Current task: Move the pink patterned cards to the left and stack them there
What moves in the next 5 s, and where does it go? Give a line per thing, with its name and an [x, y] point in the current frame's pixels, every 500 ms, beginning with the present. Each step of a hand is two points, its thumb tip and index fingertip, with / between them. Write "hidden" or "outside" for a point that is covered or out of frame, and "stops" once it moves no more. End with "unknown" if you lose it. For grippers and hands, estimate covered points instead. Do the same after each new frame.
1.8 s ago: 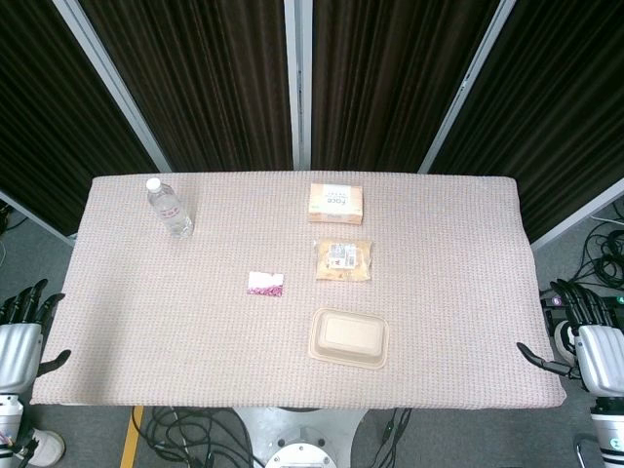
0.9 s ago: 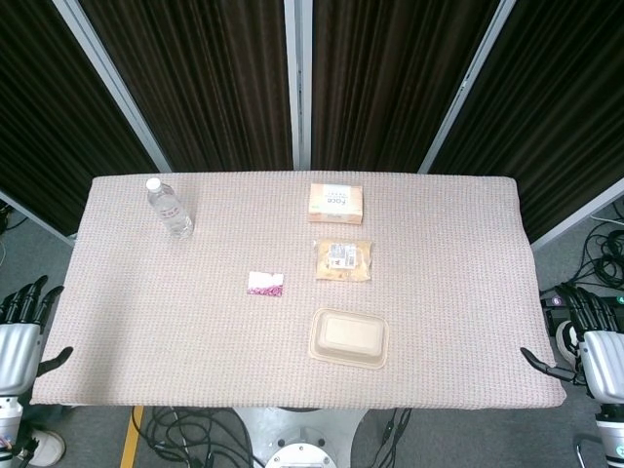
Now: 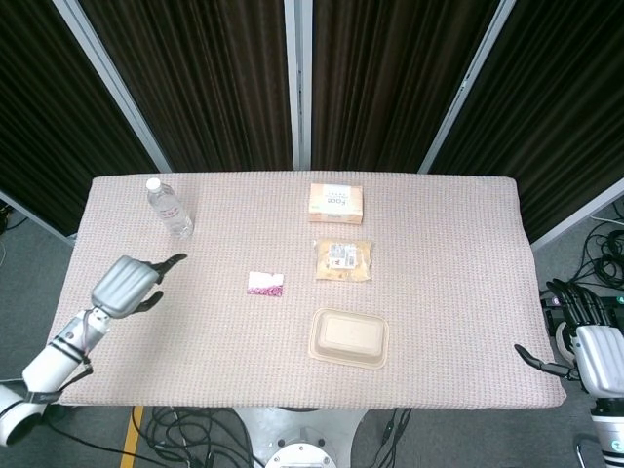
pink patterned card: [265, 284] [265, 284] [265, 284] [265, 284] [243, 285] [212, 287] stops
pink patterned card: hidden hidden hidden hidden [265, 285] [271, 287] [271, 287] [271, 287] [271, 287] [265, 278] [258, 268]
left robot hand: [161, 292]/[186, 255] [215, 290]/[242, 265] [238, 298]/[264, 276] [247, 303]/[272, 283] [229, 305]/[253, 285] [199, 308]/[221, 287] [215, 297]/[236, 276] [244, 295]/[264, 276] [253, 299]/[274, 280] [246, 297]/[265, 278] [238, 293]/[257, 272]
right robot hand: [515, 345]/[547, 283] [515, 345]/[546, 284] [517, 345]/[548, 284] [519, 345]/[551, 285] [518, 344]/[549, 284] [518, 345]/[550, 284] [521, 346]/[554, 285] [523, 345]/[556, 285] [526, 346]/[560, 287] stops

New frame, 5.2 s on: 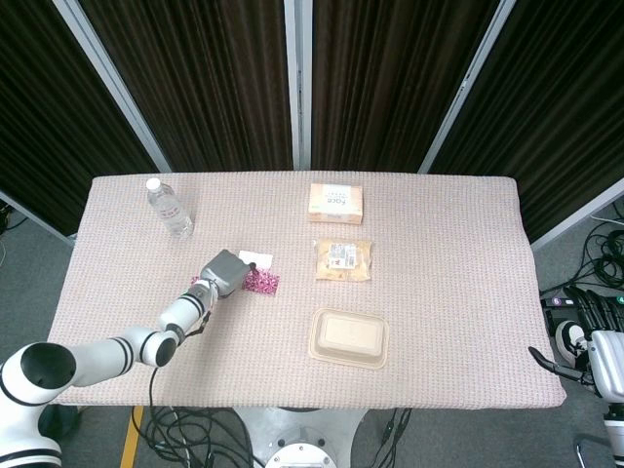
pink patterned card: [260, 283] [260, 283] [260, 283] [260, 283] [259, 286] [259, 285] [258, 284] [230, 279] [212, 285] stops
left robot hand: [235, 290]/[254, 266] [239, 289]/[259, 261] [251, 297]/[272, 265] [250, 299]/[270, 268] [251, 301]/[271, 270] [250, 300]/[269, 270] [249, 297]/[267, 267] [222, 294]/[233, 264] [201, 300]/[210, 271] stops

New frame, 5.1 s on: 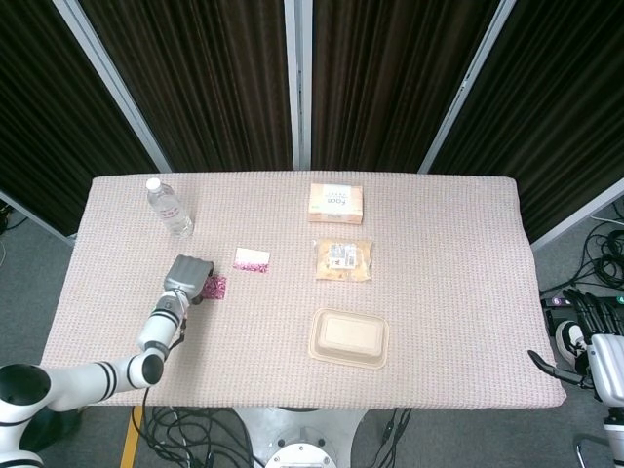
pink patterned card: [252, 260] [252, 260] [252, 260] [252, 260] [252, 260] [252, 260] [252, 261] [244, 260] [223, 269] [207, 286] [208, 287]
left robot hand: [200, 301]/[211, 274] [200, 301]/[211, 274] [202, 302]/[214, 272] [222, 285]/[234, 254] [237, 277]/[249, 249] [248, 276]/[258, 255] [246, 275]/[257, 252] [237, 273]/[247, 248] [213, 282]/[221, 256] [191, 300]/[197, 273] [197, 301]/[204, 274]
right robot hand: [528, 351]/[564, 292] [528, 351]/[564, 292] [529, 352]/[565, 292] [531, 350]/[566, 291] [535, 349]/[571, 291] [540, 349]/[578, 291] [541, 350]/[578, 292] [535, 349]/[572, 291] [522, 347]/[556, 286] [515, 348]/[545, 286] [518, 350]/[549, 289]

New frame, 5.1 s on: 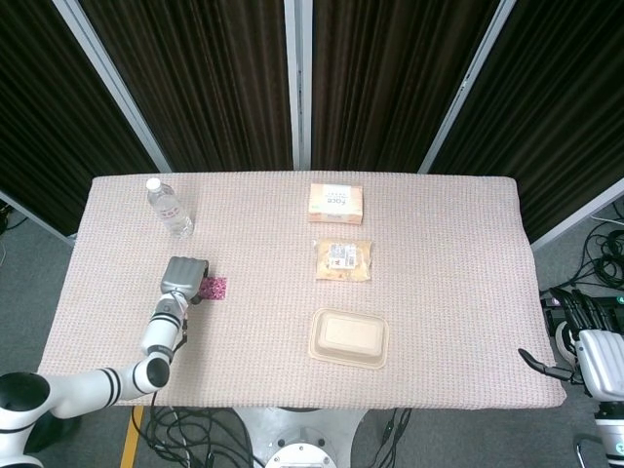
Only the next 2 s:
left robot hand: [198, 301]/[206, 274] [201, 302]/[208, 275] [201, 302]/[209, 271] [176, 292]/[184, 258] [112, 280]/[109, 243]

